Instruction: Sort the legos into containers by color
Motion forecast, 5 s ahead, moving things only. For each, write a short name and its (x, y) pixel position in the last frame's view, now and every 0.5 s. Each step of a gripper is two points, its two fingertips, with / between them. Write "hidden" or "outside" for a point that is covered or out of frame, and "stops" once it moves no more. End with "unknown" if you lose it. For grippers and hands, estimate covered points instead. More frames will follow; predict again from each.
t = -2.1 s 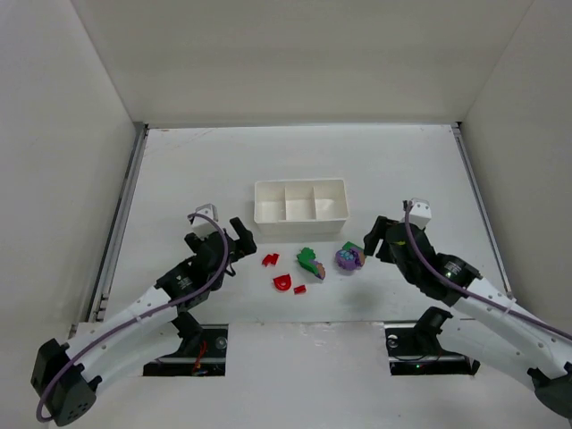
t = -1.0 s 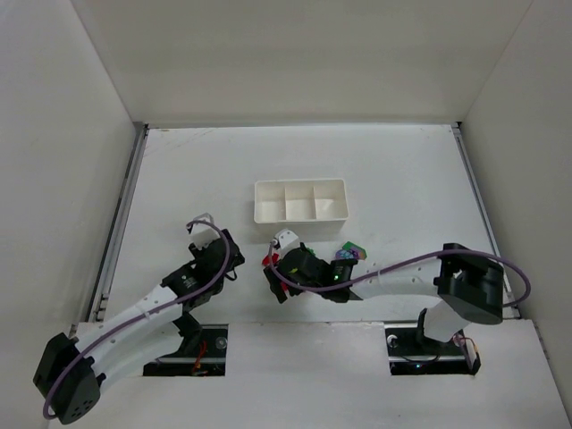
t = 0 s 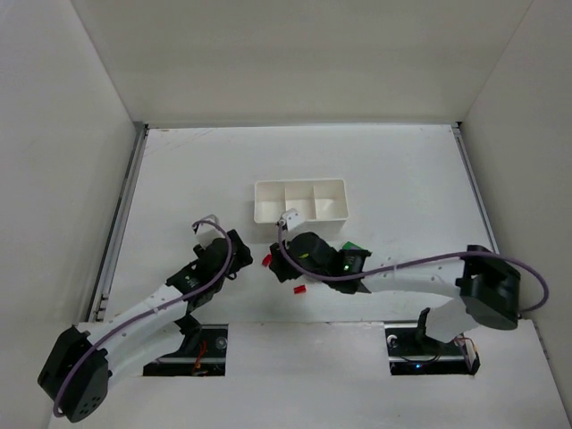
red sloped lego brick: (266, 260) (266, 260) hidden hidden (267, 259) hidden hidden hidden (296, 213) stops
robot's left gripper: (227, 257)/(247, 249) (246, 262)/(268, 259) (254, 256)/(275, 255) (259, 254)/(279, 253) (256, 259)/(269, 259) (260, 257)/(270, 257) (256, 249)/(262, 249) (288, 201)/(294, 200) (293, 199)/(309, 199) (244, 197)/(259, 193) (219, 236)/(232, 231)
robot's right gripper: (271, 263)/(285, 254) (286, 195)/(301, 192) (287, 198)/(308, 193) (299, 204)/(320, 200) (297, 210)/(317, 206) (297, 210)/(317, 206) (302, 209)/(311, 206) (318, 231)/(328, 229) (315, 247)/(326, 243) (277, 269)/(290, 262) (270, 264)/(280, 260)

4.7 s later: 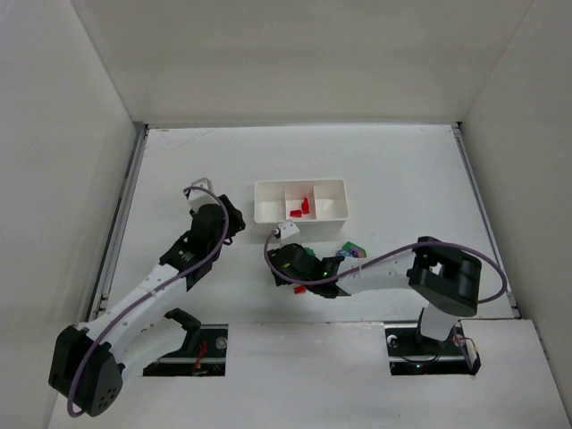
small red lego brick: (299, 290) (299, 290) (299, 290) (299, 290) (299, 290) hidden hidden hidden hidden (307, 217) (307, 217)
robot's left gripper: (225, 217)/(239, 212) (219, 241)/(233, 235) (223, 249)/(236, 244) (260, 262)/(279, 263) (279, 276)/(298, 284) (294, 283)/(309, 294) (305, 287)/(310, 292) (295, 262)/(300, 265) (304, 198)/(310, 199) (296, 193)/(310, 195) (285, 194)/(301, 194)
robot's right gripper: (272, 269)/(285, 263) (270, 259)/(279, 256) (277, 250)/(280, 249) (302, 201)/(305, 201) (296, 200)/(310, 199) (303, 206)/(317, 205) (312, 204)/(325, 204) (325, 200)/(338, 200) (335, 213)/(345, 213) (324, 246)/(338, 242) (314, 283)/(333, 272)

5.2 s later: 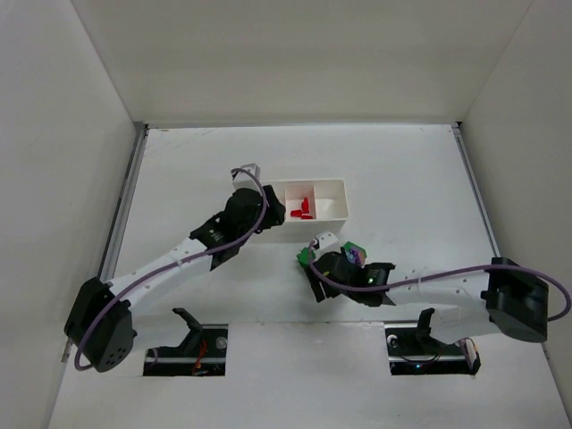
small green lego: (308, 252) (308, 251) (303, 245) (292, 236) (284, 238) (278, 237) (276, 236) stops
long flat green lego: (309, 266) (308, 265) (303, 258) (291, 252) (283, 254) (280, 253) stops
green lego brick: (304, 258) (303, 257) (299, 251) (290, 244) (282, 245) (278, 244) stops
robot's left gripper: (268, 210)/(284, 208) (255, 256)/(269, 250) (267, 259)/(279, 245) (277, 251)/(284, 237) (280, 245)/(285, 233) (277, 243)/(279, 236) stops
robot's right gripper: (313, 286)/(332, 275) (307, 274)/(321, 267) (302, 268)/(311, 263) (293, 259)/(303, 253) (283, 263)/(292, 256) (275, 263)/(286, 255) (271, 269)/(287, 258) (277, 270)/(287, 263) (276, 265)/(285, 258) (278, 262)/(286, 255) (276, 267)/(291, 254)

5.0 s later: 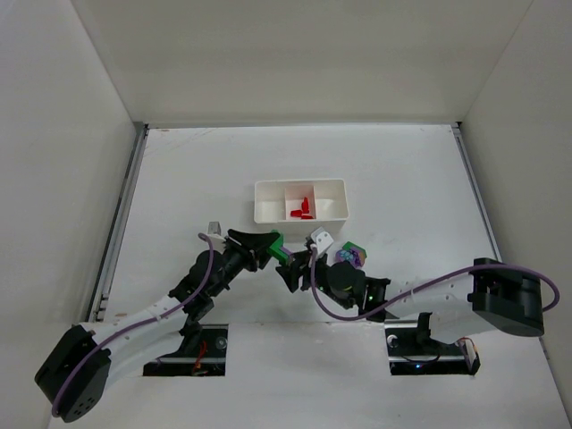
purple curved lego brick: (288, 255) (287, 253) (287, 255) (298, 242) (321, 211) (330, 196) (326, 200) stops
small green lego: (275, 233) (274, 231) (275, 234) (274, 235) (276, 232) (288, 222) (290, 217) (290, 214) (291, 216) (292, 221) (292, 223)
long flat green lego: (278, 254) (277, 252) (277, 254) (277, 256) (276, 254) (285, 244) (287, 240) (288, 237) (288, 239) stops
green lego brick: (276, 242) (275, 240) (276, 242) (276, 244) (276, 242) (285, 233) (287, 229) (288, 227) (288, 229) (289, 233) (288, 233)
robot's left gripper: (278, 241)/(277, 233) (277, 238)/(276, 231) (278, 241)/(277, 234) (279, 246)/(278, 239) (276, 235)/(278, 230) (287, 227)/(291, 225) (288, 221)/(291, 218) (291, 216)/(293, 213) (292, 221)/(292, 219) (293, 226)/(294, 224) (292, 228)/(294, 226)
robot's right gripper: (276, 267)/(291, 255) (280, 265)/(292, 255) (282, 263)/(288, 258) (291, 254)/(296, 251) (321, 215)/(327, 213) (328, 204)/(335, 203) (319, 203)/(336, 200) (299, 250)/(314, 239) (295, 251)/(302, 241) (289, 252)/(292, 246) (286, 251)/(287, 249)

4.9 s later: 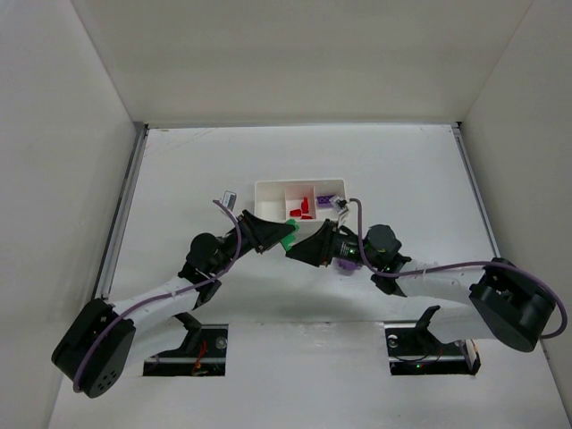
small green lego: (292, 223) (292, 220) (294, 219) (294, 223) (294, 230) (294, 235) (308, 219) (278, 200) (268, 217) (268, 217) hidden
long flat green lego: (287, 244) (287, 239) (288, 239) (289, 245) (289, 255) (290, 256) (285, 258) (253, 227) (256, 230) (266, 233) (275, 233)
green lego brick: (288, 234) (287, 230) (287, 228) (288, 233) (288, 241) (289, 242) (284, 245) (246, 215) (251, 217) (261, 220) (271, 221)
robot's left gripper: (292, 228)/(294, 226) (288, 229)/(291, 226) (288, 229)/(290, 227) (286, 232)/(288, 231) (288, 241)/(290, 240) (289, 243)/(291, 242) (284, 244)/(286, 243) (246, 217)/(247, 213) (251, 220)/(252, 216) (261, 221)/(262, 217) (272, 225)/(274, 220)
robot's right gripper: (286, 252)/(287, 249) (287, 246)/(289, 243) (287, 243)/(290, 241) (301, 233)/(308, 228) (293, 233)/(299, 230) (290, 230)/(292, 229) (305, 212)/(307, 211) (274, 193)/(280, 193) (271, 196)/(285, 197) (288, 220)/(301, 217) (276, 243)/(289, 233)

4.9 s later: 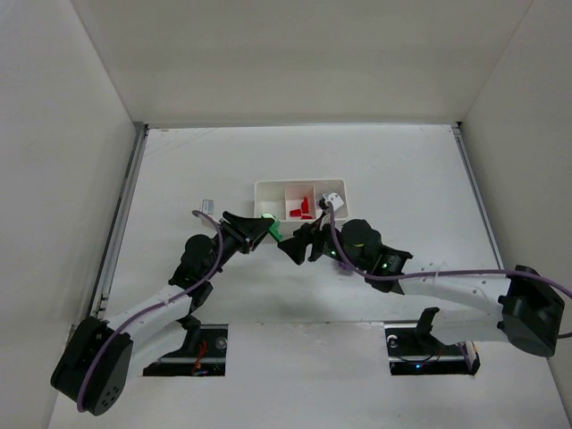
long flat green lego: (275, 233) (276, 233) (278, 232) (279, 235) (266, 251) (276, 250) (275, 206) (275, 210) stops
green lego brick: (271, 221) (272, 221) (272, 222) (272, 223) (266, 216) (257, 208) (252, 209) (259, 210) (270, 206) (278, 212) (276, 210)
robot's left gripper: (270, 224)/(272, 219) (272, 225)/(274, 220) (273, 226)/(275, 221) (276, 227)/(278, 222) (266, 219)/(268, 213) (256, 210)/(257, 204) (250, 212)/(252, 206) (254, 217)/(258, 212) (270, 201)/(276, 196) (268, 200)/(284, 192) (290, 230)/(306, 228)
robot's right gripper: (278, 243)/(292, 232) (274, 241)/(283, 235) (274, 239)/(277, 237) (275, 242)/(279, 239) (268, 257)/(272, 254) (278, 255)/(281, 252) (278, 210)/(281, 209) (273, 201)/(287, 197) (319, 213)/(337, 210) (342, 219)/(358, 219) (358, 238)/(380, 246)

